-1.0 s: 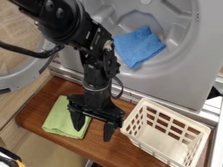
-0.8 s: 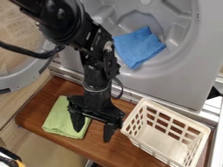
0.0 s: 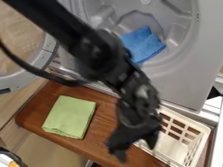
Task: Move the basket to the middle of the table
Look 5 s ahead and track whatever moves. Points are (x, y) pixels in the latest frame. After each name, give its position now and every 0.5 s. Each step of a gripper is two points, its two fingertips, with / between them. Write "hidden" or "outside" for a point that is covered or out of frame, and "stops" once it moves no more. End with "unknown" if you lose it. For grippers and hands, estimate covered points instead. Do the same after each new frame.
cream plastic basket: (166, 136) (166, 136) (166, 136) (172, 134) (172, 138) (166, 143) (155, 137) (144, 132) (131, 124) (121, 119) (117, 118)
black robot gripper: (123, 162)/(152, 149) (150, 164)/(173, 146) (156, 164)/(173, 150) (163, 159)/(169, 153) (159, 155)/(166, 149) (145, 150)/(154, 147) (126, 137)/(134, 139) (115, 131)/(122, 134) (104, 124)/(110, 127) (95, 122)/(101, 125) (89, 119)/(102, 122)

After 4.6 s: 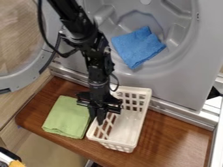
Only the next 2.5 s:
cream plastic basket: (120, 118) (116, 117) (113, 117) (110, 117) stops
black robot gripper: (93, 122)/(100, 125) (88, 118)/(102, 121) (84, 114)/(104, 117) (82, 109)/(108, 113) (108, 102)/(138, 107) (138, 95)/(171, 101)

